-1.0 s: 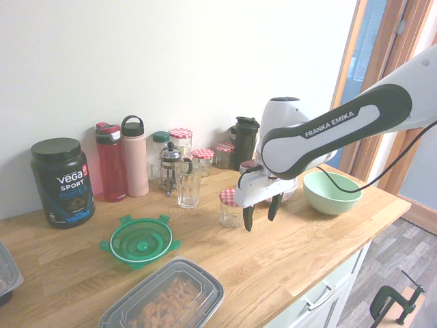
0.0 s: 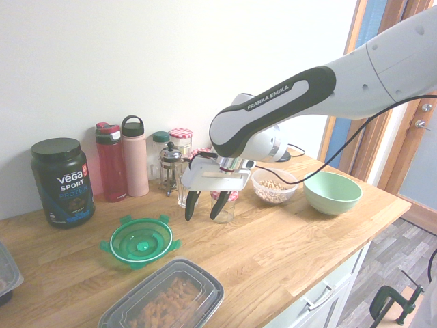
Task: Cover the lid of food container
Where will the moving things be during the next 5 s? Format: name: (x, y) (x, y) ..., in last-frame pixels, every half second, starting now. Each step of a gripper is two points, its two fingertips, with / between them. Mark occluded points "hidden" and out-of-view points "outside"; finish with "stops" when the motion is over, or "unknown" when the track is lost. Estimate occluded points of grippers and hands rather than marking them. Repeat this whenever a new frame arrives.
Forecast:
round green plastic lid: (141, 241) (141, 241) (141, 241) (141, 241) (141, 241) (140, 241) (139, 242) (134, 243) (132, 232) (163, 200) (207, 167)
robot gripper: (188, 220)/(212, 219) (170, 221)/(196, 221) (152, 228)/(180, 232) (150, 229)/(174, 237) (143, 228)/(165, 238) (140, 227)/(163, 237) (145, 231)/(161, 236) (150, 235)/(157, 236) (150, 227)/(154, 226) (175, 188)/(181, 185) (212, 156)/(218, 154)

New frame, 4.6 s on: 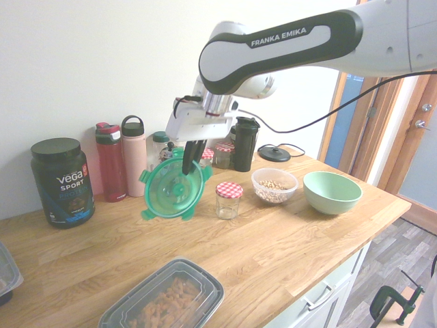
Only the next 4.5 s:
round green plastic lid: (175, 187) (215, 162) (256, 136) (287, 126) hidden hidden hidden hidden hidden hidden
robot gripper: (185, 174)/(190, 171) (219, 152)/(225, 150) (253, 130)/(259, 130) (280, 128)/(285, 130) (281, 153)/(285, 156) (284, 166)/(287, 170) (282, 171)/(286, 174) (278, 175)/(281, 178) (276, 176)/(279, 180) (273, 178)/(278, 187)

